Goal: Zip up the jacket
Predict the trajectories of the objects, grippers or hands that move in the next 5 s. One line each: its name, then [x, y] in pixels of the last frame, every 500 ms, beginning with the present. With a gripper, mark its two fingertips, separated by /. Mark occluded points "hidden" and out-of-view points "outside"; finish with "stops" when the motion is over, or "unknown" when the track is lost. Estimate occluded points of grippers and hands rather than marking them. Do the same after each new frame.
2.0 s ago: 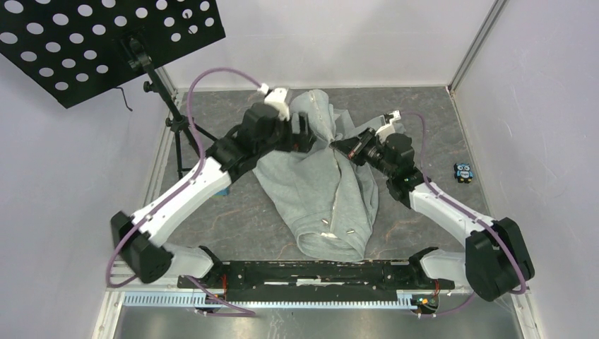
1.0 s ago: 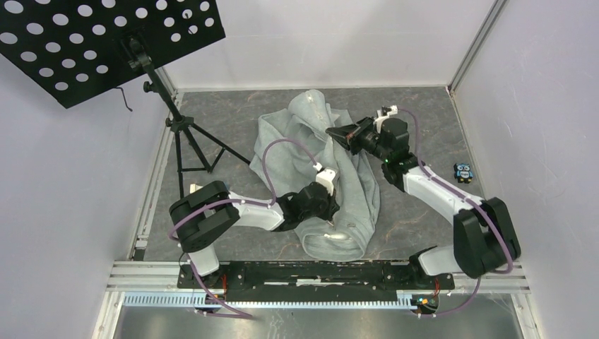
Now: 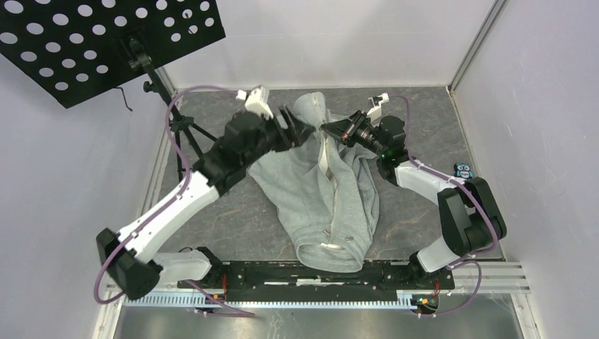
robot's left gripper: [297, 133]/[315, 129] [306, 124]/[323, 117] [311, 118]/[325, 112] [322, 104]/[322, 104] [323, 101]/[323, 101] [325, 97]/[325, 97] [320, 104]/[337, 105] [300, 161]/[320, 165] [311, 210]/[328, 230] [312, 214]/[315, 217] [284, 216]/[284, 216]
robot's right gripper: [322, 126]/[322, 126] [324, 128]/[324, 128] [324, 128]/[324, 128] [315, 126]/[315, 126] [326, 174]/[326, 174] [340, 214]/[340, 214] [344, 219]/[344, 219] [342, 198]/[342, 198] stops

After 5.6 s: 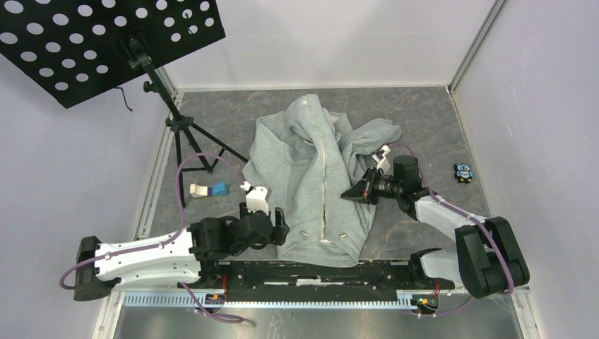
robot's left gripper: [266, 223]/[288, 227] [288, 189]/[311, 192] [303, 176]/[327, 180] [317, 186]/[322, 188] [320, 188]/[320, 188] [323, 191]/[323, 191] stops
robot's right gripper: [342, 196]/[342, 196] [335, 198]/[335, 198] [327, 215]/[331, 215] [322, 226]/[325, 225] [342, 215]/[343, 215] [339, 216]/[344, 213] [326, 227]/[326, 227] [317, 211]/[325, 209] [323, 217]/[332, 217] [320, 211]/[326, 211] [327, 210]/[327, 210]

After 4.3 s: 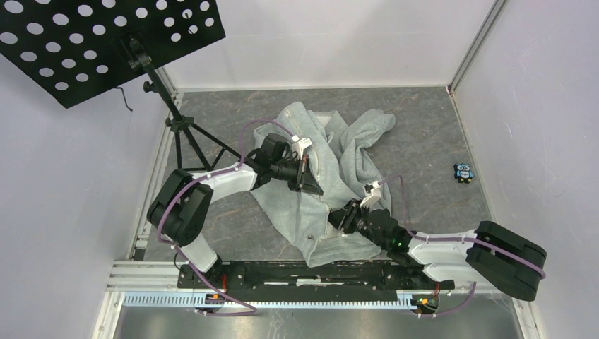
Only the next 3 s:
robot's left gripper: [323, 193]/[323, 193] [323, 193]/[323, 193] [309, 188]/[309, 188] [310, 183]/[310, 183] [309, 182]/[316, 184] [282, 186]/[299, 190] [257, 178]/[278, 183]
robot's right gripper: [324, 213]/[328, 213] [323, 208]/[325, 208] [336, 228]/[336, 228] [344, 247]/[344, 247] [345, 236]/[362, 226] [348, 192]/[373, 182] [336, 176]/[362, 164]

